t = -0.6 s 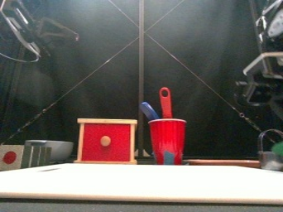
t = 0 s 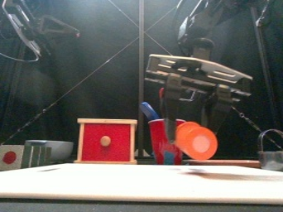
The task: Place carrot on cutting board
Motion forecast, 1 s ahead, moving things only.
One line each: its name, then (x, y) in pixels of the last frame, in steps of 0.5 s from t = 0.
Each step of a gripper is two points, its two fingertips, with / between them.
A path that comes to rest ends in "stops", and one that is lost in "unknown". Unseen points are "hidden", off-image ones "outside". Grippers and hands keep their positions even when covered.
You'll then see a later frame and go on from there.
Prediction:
orange toy carrot: (195, 140) (170, 158) (169, 158)
right gripper: (171, 143)/(208, 143) (146, 163)/(183, 162) (141, 162)/(188, 164)

